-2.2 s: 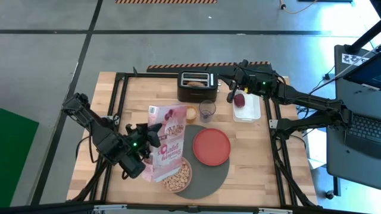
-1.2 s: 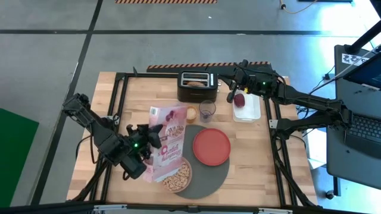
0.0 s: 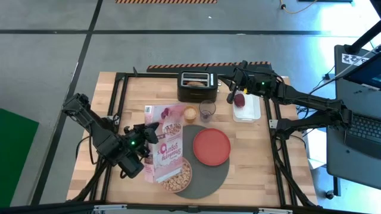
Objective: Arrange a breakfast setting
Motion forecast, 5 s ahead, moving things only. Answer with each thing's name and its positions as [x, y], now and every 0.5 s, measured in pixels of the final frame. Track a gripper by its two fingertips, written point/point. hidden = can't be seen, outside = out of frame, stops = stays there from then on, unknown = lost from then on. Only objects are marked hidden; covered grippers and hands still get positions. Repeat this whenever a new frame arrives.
pink cereal bag: [164, 143] [165, 146] [164, 149] [168, 151] [182, 157] [198, 141] [206, 121] [215, 101] [203, 66] [196, 46] [173, 44]
robot's left gripper: [159, 123]/[154, 123] [158, 126]/[154, 126] [157, 127]/[153, 129] [155, 129]/[152, 133] [164, 136]/[163, 141] [174, 130]/[176, 137] [183, 125]/[186, 131] [196, 112]/[200, 117] [189, 86]/[192, 89] [182, 64]/[184, 67] [163, 60]/[164, 61]
robot's right gripper: [218, 77]/[219, 76] [218, 77]/[219, 76] [218, 78]/[219, 77] [219, 79]/[219, 78] [219, 78]/[220, 77] [222, 76]/[222, 74] [251, 57]/[253, 56] [252, 61]/[253, 60] [262, 57]/[263, 56] [252, 53]/[254, 53] [245, 55]/[247, 54]

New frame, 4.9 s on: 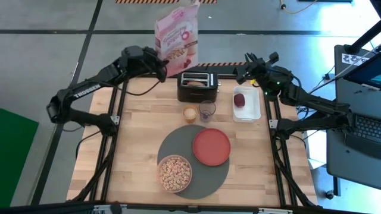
pink cereal bag: [177, 40] [157, 57] [151, 70] [150, 79] [150, 81] [151, 83] stops
robot's left gripper: [168, 60]/[168, 60] [149, 74]/[150, 75] [143, 90]/[143, 91] [145, 95]/[145, 96] [141, 99]/[144, 101] [141, 101]/[146, 105] [141, 106]/[147, 111] [139, 112]/[144, 114] [152, 120]/[152, 121] [157, 122]/[157, 122] [157, 118]/[157, 118]
robot's right gripper: [245, 55]/[247, 54] [245, 50]/[247, 49] [244, 48]/[245, 47] [243, 48]/[244, 47] [242, 49]/[244, 48] [242, 49]/[243, 48] [242, 49]/[243, 48] [241, 49]/[242, 48] [238, 51]/[239, 50] [234, 51]/[235, 50] [234, 51]/[235, 50]

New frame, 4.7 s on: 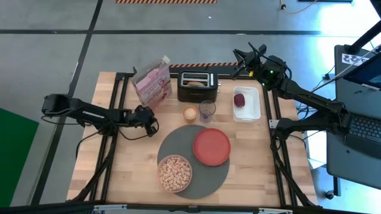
robot's left gripper: [157, 120]/[157, 120] [158, 116]/[158, 116] [155, 112]/[155, 112] [155, 111]/[155, 111] [153, 108]/[153, 108] [153, 108]/[153, 108] [154, 110]/[154, 110] [152, 108]/[152, 108] [149, 105]/[149, 105] [145, 102]/[145, 102] [143, 100]/[143, 100]

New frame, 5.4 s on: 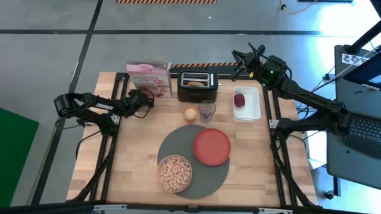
bagel half: [195, 85] [195, 85] [195, 85] [195, 85] [195, 85] [195, 85] [195, 84] [194, 83] [199, 78] [223, 90] [226, 112]
robot's left gripper: [142, 99]/[142, 99] [143, 103]/[143, 103] [155, 113]/[155, 113] [180, 102]/[180, 102] [183, 79]/[183, 79] [182, 68]/[182, 68] [181, 64]/[181, 64] [180, 63]/[180, 63] [178, 61]/[178, 61] [173, 58]/[173, 58] [174, 59]/[174, 59]
robot's right gripper: [232, 52]/[233, 51] [232, 52]/[233, 51] [231, 53]/[232, 52] [211, 74]/[211, 73] [203, 86]/[204, 81] [197, 84]/[198, 80] [196, 86]/[197, 82] [196, 82]/[196, 82] [198, 72]/[198, 72] [228, 81]/[228, 81] [229, 124]/[229, 124]

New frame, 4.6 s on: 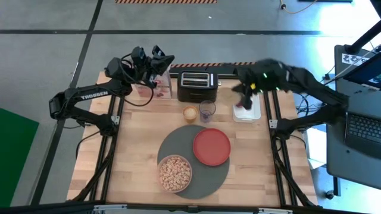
bagel half: [229, 94] [226, 117] [222, 140] [220, 155] [221, 156] [221, 156] [221, 155] stops
robot's right gripper: [232, 90]/[232, 90] [227, 130]/[227, 130] [227, 144]/[227, 144] [225, 149]/[225, 149] [226, 149]/[227, 148] [225, 150]/[227, 147] [224, 151]/[226, 146] [219, 144]/[222, 138] [222, 109]/[228, 100] [238, 97]/[246, 91] [234, 98]/[244, 95]

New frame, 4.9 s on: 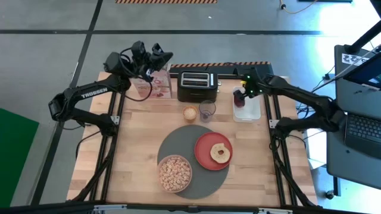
dark red plum: [239, 100] [239, 101] [238, 101] [240, 100] [240, 100] [238, 94] [227, 100] [220, 125] [217, 135] [213, 133] [209, 133]
robot's left gripper: [172, 54]/[172, 54] [172, 56]/[172, 56] [173, 58]/[173, 58] [173, 58]/[173, 58] [173, 58]/[173, 58] [173, 58]/[173, 58] [172, 56]/[172, 56] [172, 53]/[172, 53] [183, 84]/[183, 84] [193, 104]/[188, 111] [202, 117]/[193, 130]
robot's right gripper: [235, 97]/[245, 93] [236, 100]/[243, 97] [235, 100]/[243, 97] [235, 102]/[245, 98] [236, 101]/[244, 98] [237, 94]/[244, 91] [223, 103]/[226, 96] [222, 133]/[222, 125] [217, 138]/[217, 129] [214, 139]/[215, 129] [209, 139]/[208, 130]

